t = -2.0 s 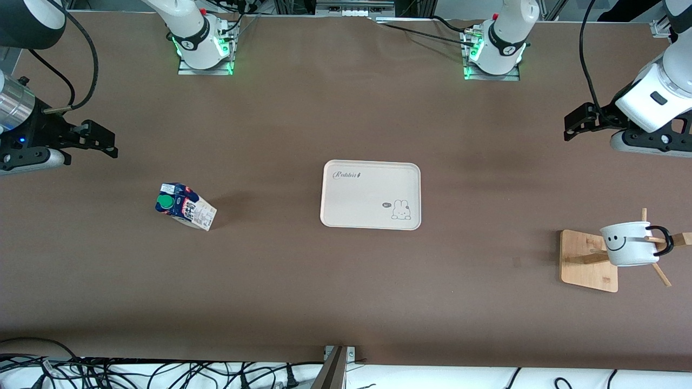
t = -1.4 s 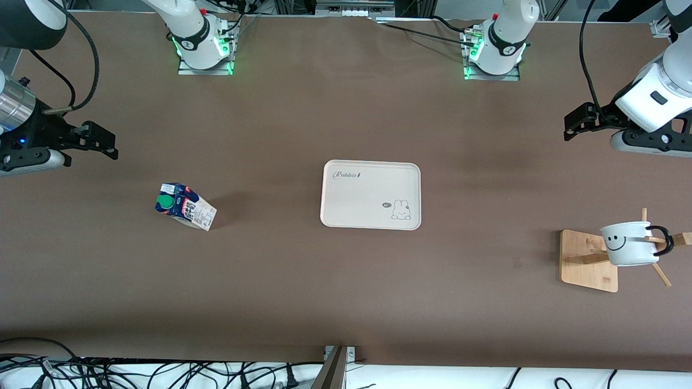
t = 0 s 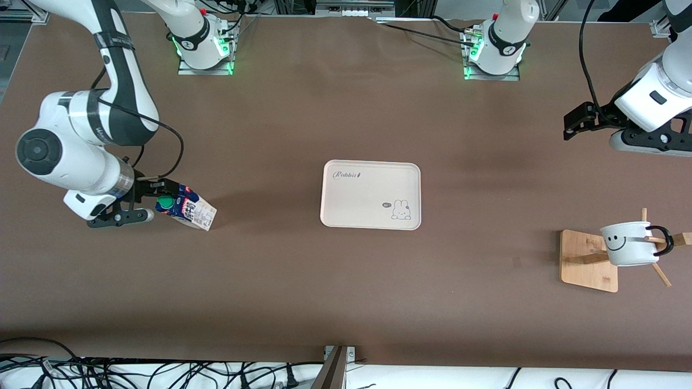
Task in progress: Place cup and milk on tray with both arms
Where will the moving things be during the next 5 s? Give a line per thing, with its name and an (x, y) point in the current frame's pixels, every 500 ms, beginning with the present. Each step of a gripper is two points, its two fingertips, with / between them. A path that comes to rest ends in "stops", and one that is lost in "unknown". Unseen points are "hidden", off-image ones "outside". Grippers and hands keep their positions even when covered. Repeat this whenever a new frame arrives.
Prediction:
blue and white milk carton: (186, 206) (186, 206) (186, 206) (186, 206) (185, 207) (184, 208) (226, 200) (270, 194) (301, 193) (332, 192) (338, 190)
robot's right gripper: (141, 198)/(174, 194) (149, 199)/(181, 195) (141, 192)/(175, 188) (144, 196)/(177, 193) (151, 201)/(182, 199) (164, 202)/(177, 201) (198, 197)/(211, 196) (292, 172)/(305, 172) (323, 175)/(336, 174) (327, 180)/(340, 180) (313, 187)/(342, 187)

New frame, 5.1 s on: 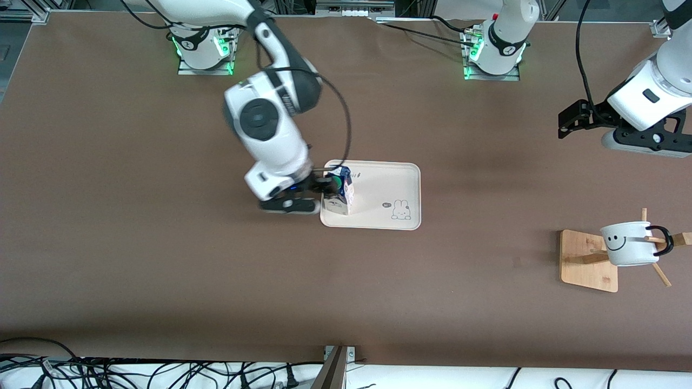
robot's left gripper: (561, 135)/(605, 140) (559, 135)/(602, 141) (552, 136)/(594, 141) (551, 137)/(593, 141) (556, 145)/(598, 147) (571, 184)/(609, 182) (567, 205)/(602, 200) (595, 216)/(630, 209) (598, 212)/(630, 204) (601, 216)/(626, 203) (610, 243)/(632, 227)
robot's right gripper: (294, 193)/(327, 194) (181, 187)/(218, 185) (117, 155)/(157, 152) (107, 151)/(148, 148) (97, 150)/(139, 146) (89, 151)/(132, 147) (80, 151)/(124, 149) stops

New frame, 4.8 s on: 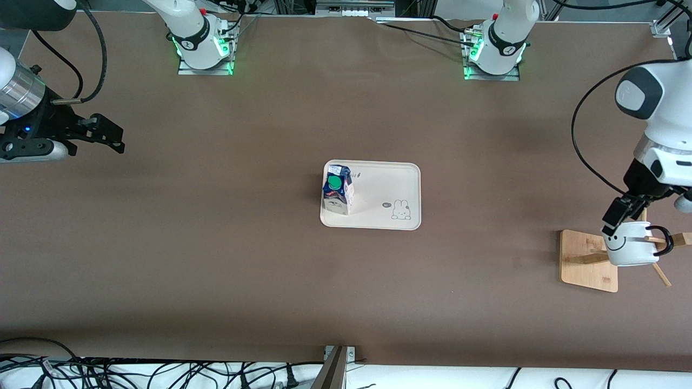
white smiley mug: (634, 243) (636, 249) (635, 245) (636, 245) (634, 242) (628, 235) (614, 233) (598, 232) (582, 231) (544, 219) (500, 204)
robot's left gripper: (608, 234)/(630, 219) (610, 247)/(631, 232) (613, 245)/(633, 228) (615, 243)/(623, 236) (616, 242)/(618, 239) (611, 236)/(613, 234) (602, 235)/(604, 234) (596, 230)/(598, 229) (568, 227)/(571, 227) (525, 198)/(528, 197) (476, 192)/(479, 191)

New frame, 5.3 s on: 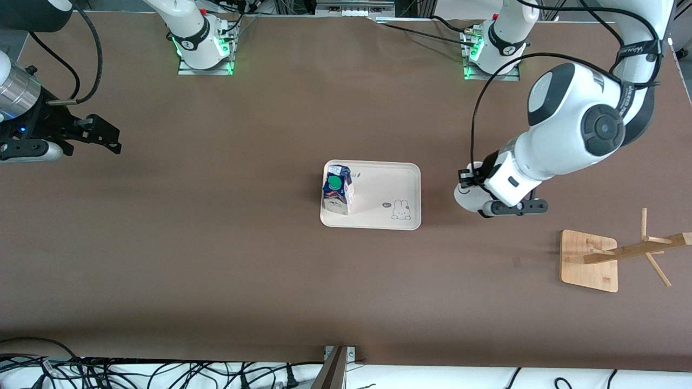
white smiley mug: (476, 196) (442, 189) (413, 185) (409, 183) stops
robot's left gripper: (463, 184)/(466, 184) (428, 181)/(431, 182) (402, 181)/(405, 182) (392, 176)/(394, 177) (391, 176)/(394, 176) (390, 176)/(393, 176) (381, 176)/(402, 176) (384, 177)/(413, 178) (421, 179)/(455, 182) (465, 184)/(505, 189) (517, 180)/(561, 186)

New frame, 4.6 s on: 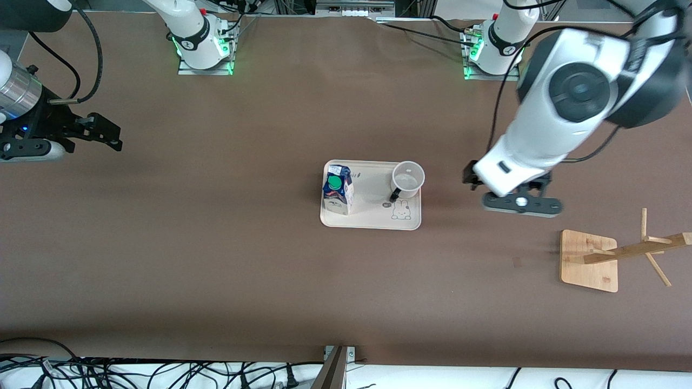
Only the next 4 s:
robot's left gripper: (475, 185)/(517, 189) (526, 179)/(570, 185) (542, 165)/(585, 171) (568, 140)/(613, 143) (567, 132)/(610, 138) (564, 125)/(607, 132) stops

